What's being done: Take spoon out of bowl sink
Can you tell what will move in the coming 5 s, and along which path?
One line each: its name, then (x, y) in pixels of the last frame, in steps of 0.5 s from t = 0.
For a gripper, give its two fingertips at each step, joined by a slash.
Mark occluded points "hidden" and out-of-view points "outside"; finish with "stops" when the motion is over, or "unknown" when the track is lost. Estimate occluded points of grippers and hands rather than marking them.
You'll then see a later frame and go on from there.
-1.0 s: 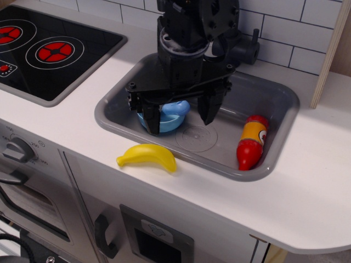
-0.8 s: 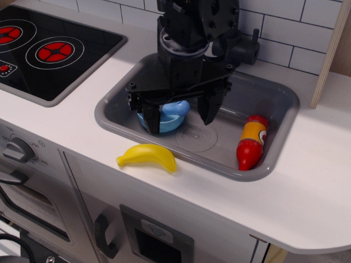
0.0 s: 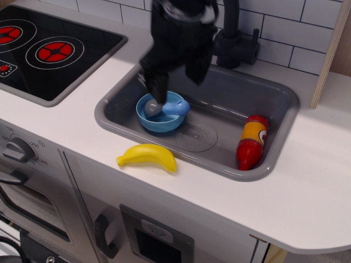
gray spoon with blue handle: (168, 108) (168, 108) (168, 108) (168, 107) (167, 107) (166, 94) (198, 106) (202, 109) (197, 108) (198, 119) (197, 136)
black robot gripper: (161, 103)/(197, 84) (167, 117)/(193, 94) (168, 120)/(190, 97) (180, 123)/(194, 109) (182, 124)/(194, 112) (177, 111)/(190, 98) (192, 129)/(213, 119) (193, 131)/(217, 127) (186, 129)/(211, 128) (186, 138)/(210, 137) (174, 146)/(216, 149)

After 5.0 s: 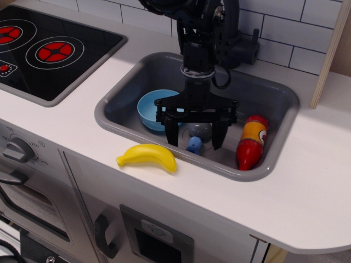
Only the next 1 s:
black robot gripper: (174, 146)/(216, 149) (173, 135)/(217, 132) (173, 114)/(217, 106)

